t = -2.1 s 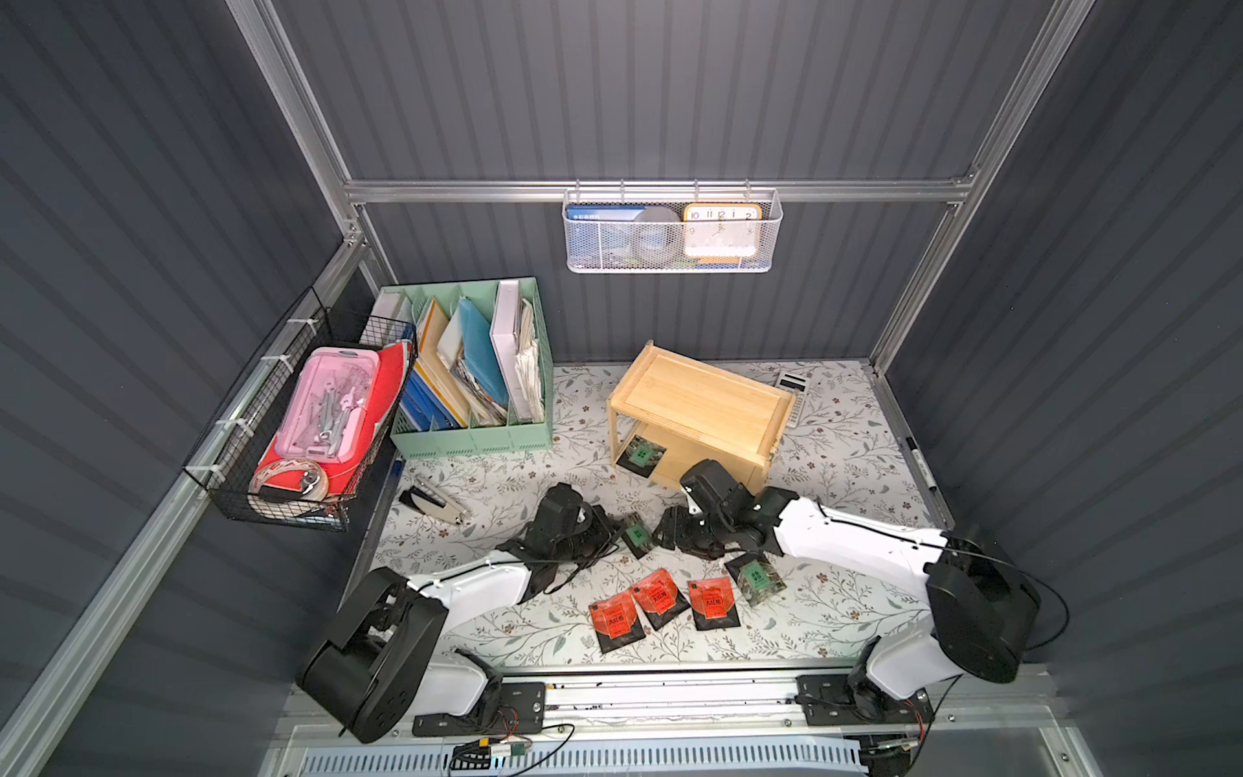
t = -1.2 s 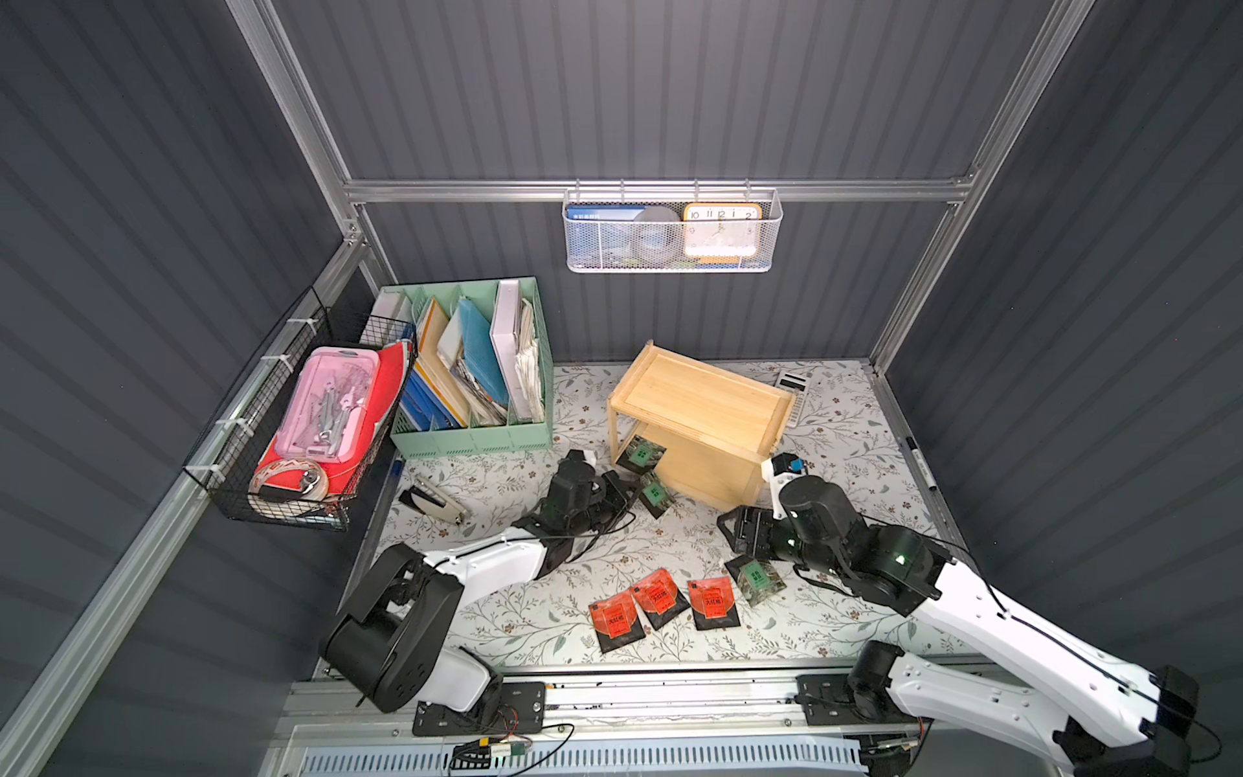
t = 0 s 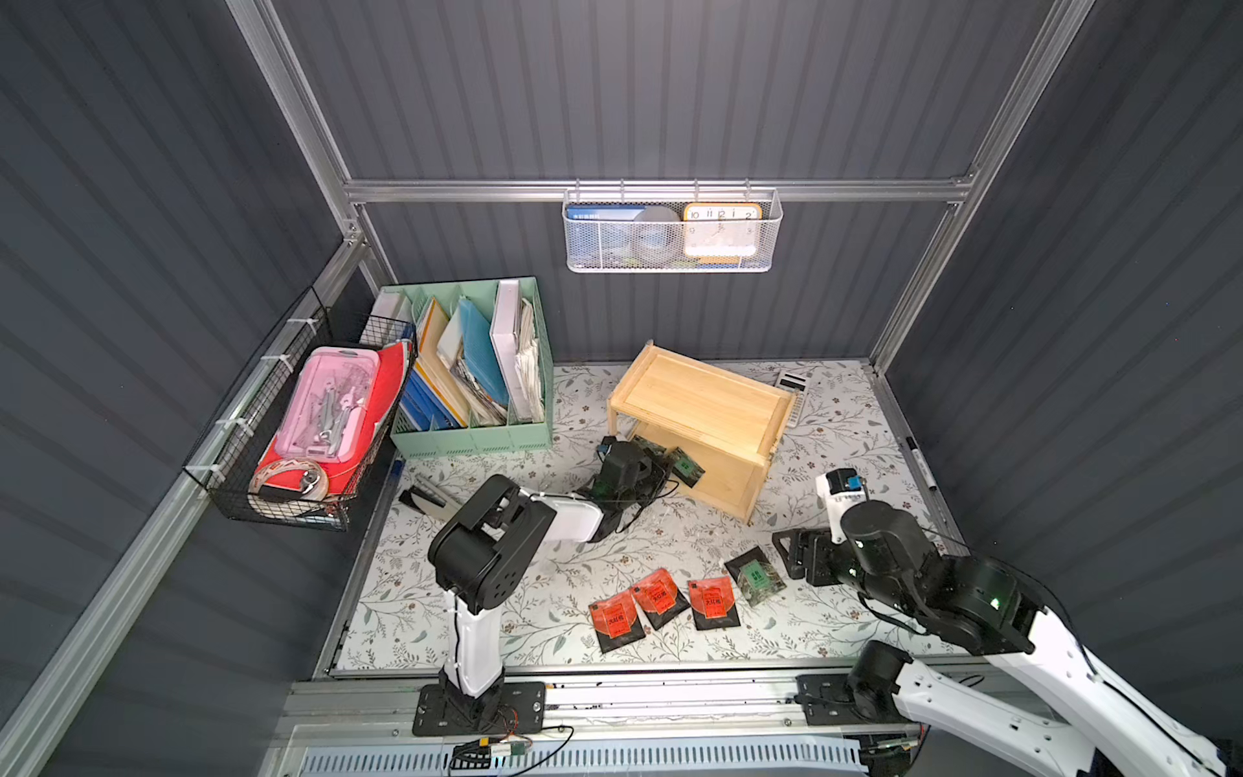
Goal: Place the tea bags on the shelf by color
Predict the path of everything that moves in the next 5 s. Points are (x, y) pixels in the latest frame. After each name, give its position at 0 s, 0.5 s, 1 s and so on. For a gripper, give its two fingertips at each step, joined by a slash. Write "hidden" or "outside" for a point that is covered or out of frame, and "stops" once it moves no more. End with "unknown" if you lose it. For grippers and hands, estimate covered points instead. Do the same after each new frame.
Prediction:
robot's left gripper: (669, 459)/(670, 459) (665, 466)/(665, 466) (664, 470)/(664, 470) (664, 470)/(664, 470) (664, 470)/(668, 460) (661, 473)/(669, 457) (650, 479)/(662, 458) (632, 484)/(657, 452) (617, 507)/(648, 476) (611, 520)/(643, 490) (610, 520)/(643, 490)
robot's right gripper: (773, 538)/(813, 535) (779, 541)/(821, 538) (781, 540)/(823, 536) (782, 539)/(824, 535) (782, 539)/(824, 535) (782, 539)/(824, 535) (781, 539)/(825, 536) (771, 563)/(811, 570) (761, 577)/(795, 593) (751, 575)/(780, 594) (744, 570)/(774, 588)

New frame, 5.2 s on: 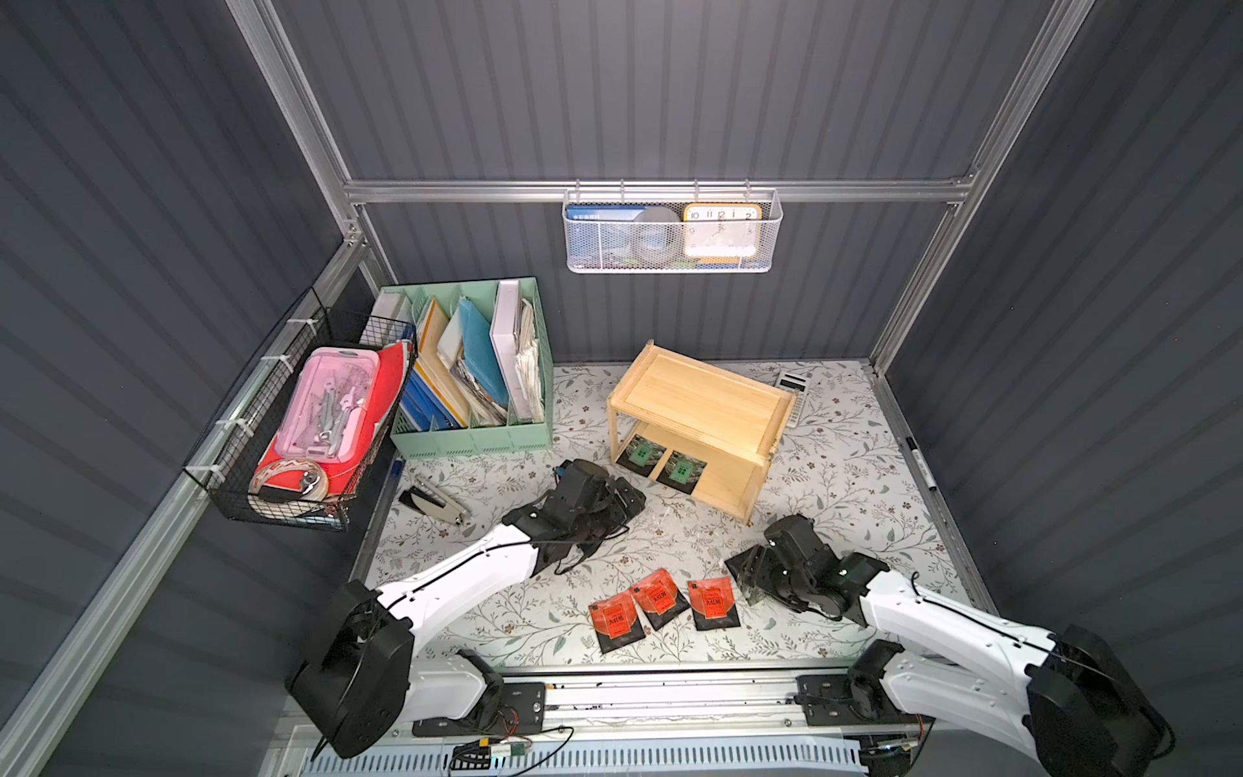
green tea bag: (682, 472) (679, 471) (668, 459) stops
green tea bag: (754, 573) (725, 553) (707, 546) (699, 542) (699, 542) (691, 541) (674, 540) (657, 541) (640, 542) (635, 544) (635, 552)
green tea bag: (641, 456) (638, 454) (630, 441) stops
wooden shelf: (701, 427) (697, 425) (686, 413) stops
robot's left gripper: (609, 523)/(641, 492) (604, 526)/(637, 496) (597, 530)/(629, 499) (596, 535)/(628, 503) (596, 536)/(628, 504) (588, 541)/(621, 508) (576, 548)/(608, 515) stops
robot's right gripper: (741, 569)/(770, 586) (708, 553)/(737, 565) (684, 541)/(711, 550) (693, 543)/(720, 551) (677, 555)/(708, 553) (673, 547)/(706, 543) (643, 542)/(673, 536) (616, 546)/(643, 538) (633, 549)/(657, 551) (616, 562)/(641, 566) (623, 559)/(649, 563)

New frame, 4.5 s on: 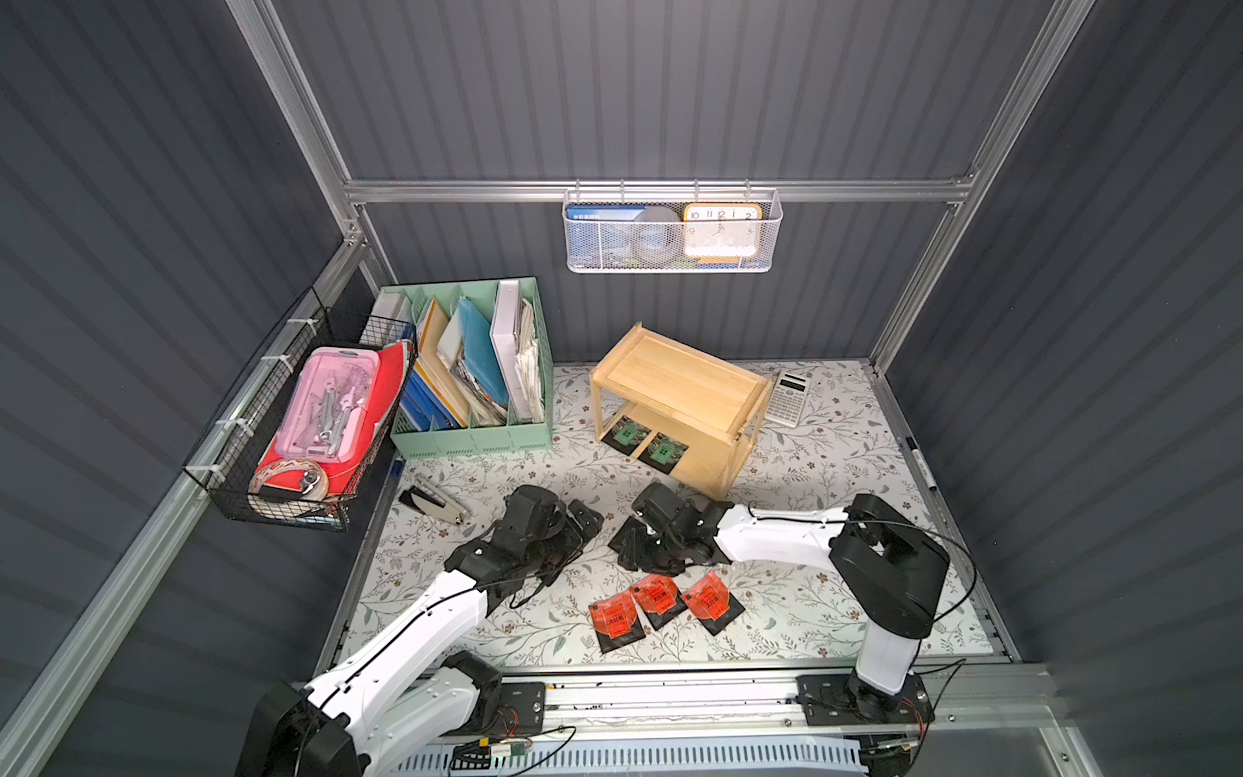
robot's left gripper: (569, 549)/(599, 514) (569, 552)/(600, 517) (576, 548)/(607, 515) (585, 551)/(610, 520) (595, 550)/(616, 522) (603, 550)/(622, 525) (617, 545)/(633, 524) (624, 547)/(636, 530) (627, 542)/(632, 535) stops
robot's right gripper: (617, 562)/(642, 566) (621, 559)/(647, 563) (643, 541)/(669, 546) (634, 544)/(653, 549) (638, 552)/(657, 557) (638, 552)/(657, 558) (638, 552)/(657, 558) (638, 552)/(657, 558) (639, 551)/(657, 558) (638, 552)/(658, 558) (651, 548)/(673, 554)

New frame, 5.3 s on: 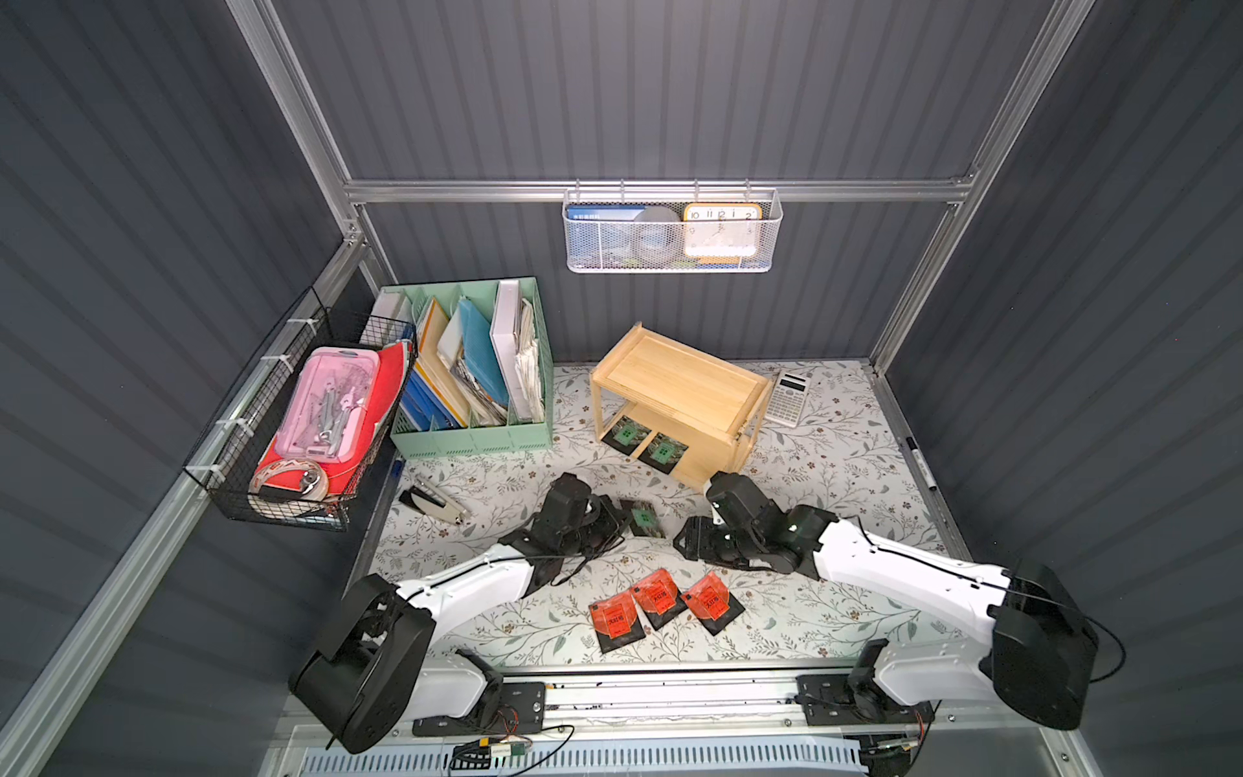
green tea bag: (639, 519) (660, 490) (678, 476) (691, 464) (698, 461) (701, 462) (703, 466) stops
robot's left gripper: (630, 513)/(630, 513) (652, 485)/(652, 485) (668, 473)/(668, 473) (681, 460)/(681, 460) (688, 458)/(688, 458) (695, 460)/(695, 460) (698, 465)/(698, 465) stops
robot's right gripper: (674, 544)/(700, 549) (723, 544)/(753, 549) (749, 542)/(784, 544) (754, 544)/(792, 543) (762, 547)/(802, 543) (773, 551)/(815, 545) stops

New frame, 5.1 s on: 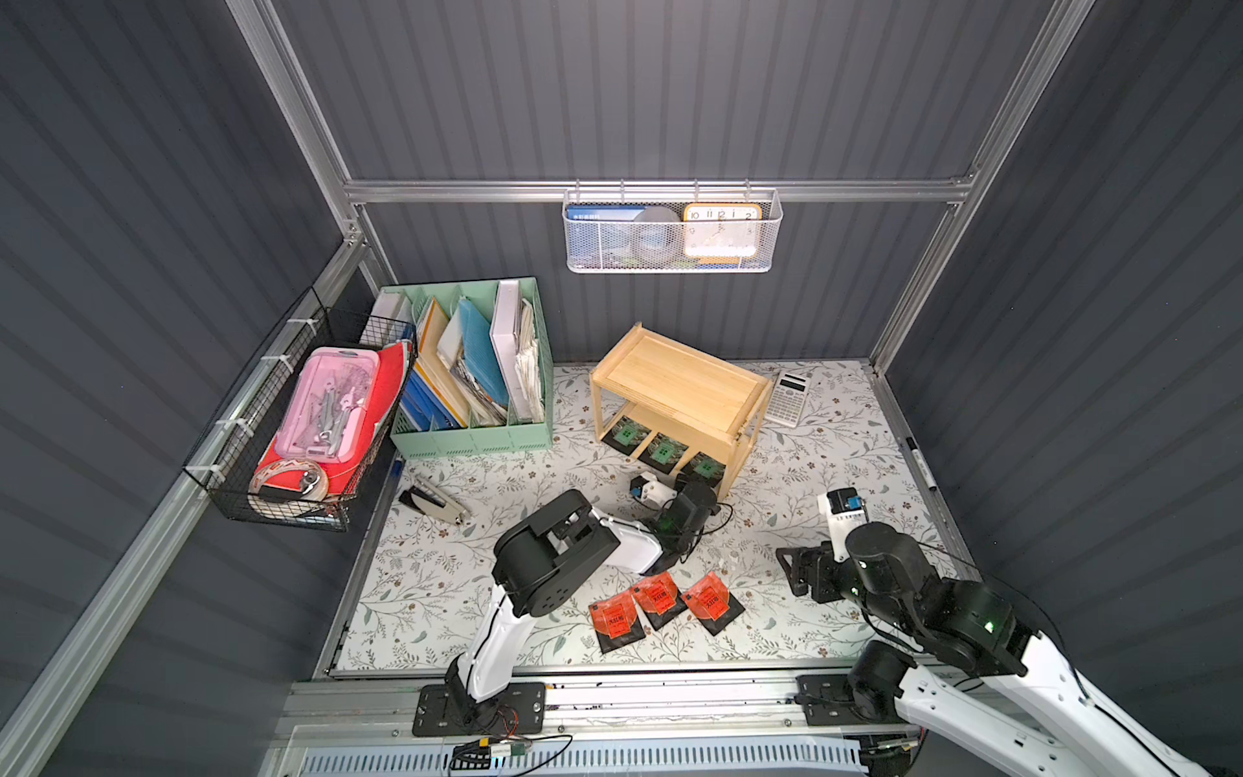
robot's left gripper: (698, 473)/(698, 473) (698, 480)/(699, 470) (697, 482)/(700, 465) (680, 493)/(692, 462) (655, 501)/(677, 461) (648, 533)/(680, 498) (654, 559)/(687, 527) (657, 564)/(688, 535) (662, 567)/(691, 540) (668, 568)/(695, 543) (676, 582)/(701, 559)
robot's right gripper: (777, 552)/(820, 546) (777, 552)/(820, 546) (777, 552)/(821, 546) (777, 552)/(821, 546) (744, 568)/(784, 560) (723, 591)/(756, 593) (720, 603)/(743, 612) (715, 602)/(735, 611) stops

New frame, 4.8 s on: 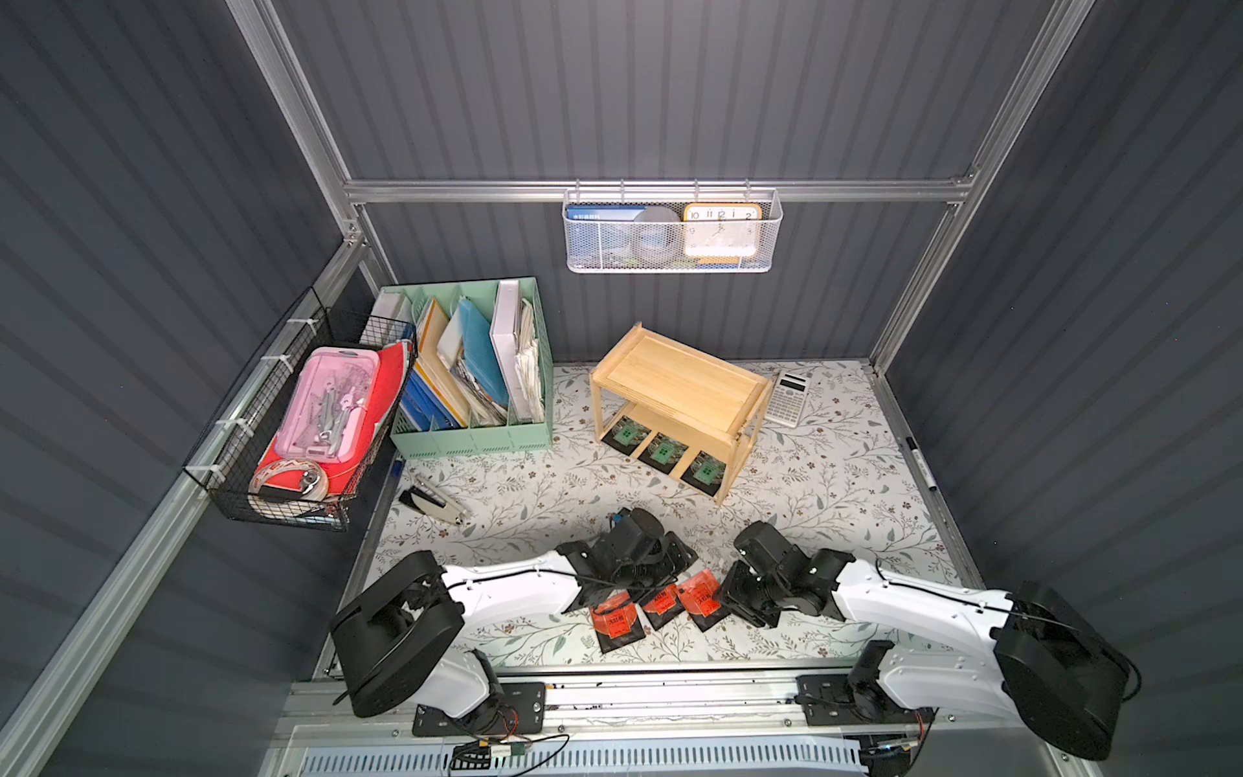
red tea bag: (705, 598) (707, 597) (710, 596) (714, 591) (715, 588) (712, 579) (700, 565) (690, 559) (695, 563) (695, 550) (693, 526)
robot's left gripper: (672, 575)/(698, 551) (679, 587)/(702, 564) (694, 590)/(713, 572) (702, 587)/(711, 578) (707, 579)/(707, 579) (707, 566)/(707, 566) (683, 551)/(683, 551) (674, 550)/(674, 550) (676, 552)/(676, 552) (666, 554)/(676, 546) (629, 538)/(655, 514)
robot's right gripper: (714, 598)/(730, 610) (715, 600)/(731, 613) (717, 601)/(733, 615) (720, 603)/(735, 616) (722, 603)/(739, 618) (727, 593)/(751, 612) (720, 585)/(739, 599) (702, 564)/(713, 576) (705, 558)/(710, 565) (707, 560)/(708, 561) (707, 513)/(707, 513)

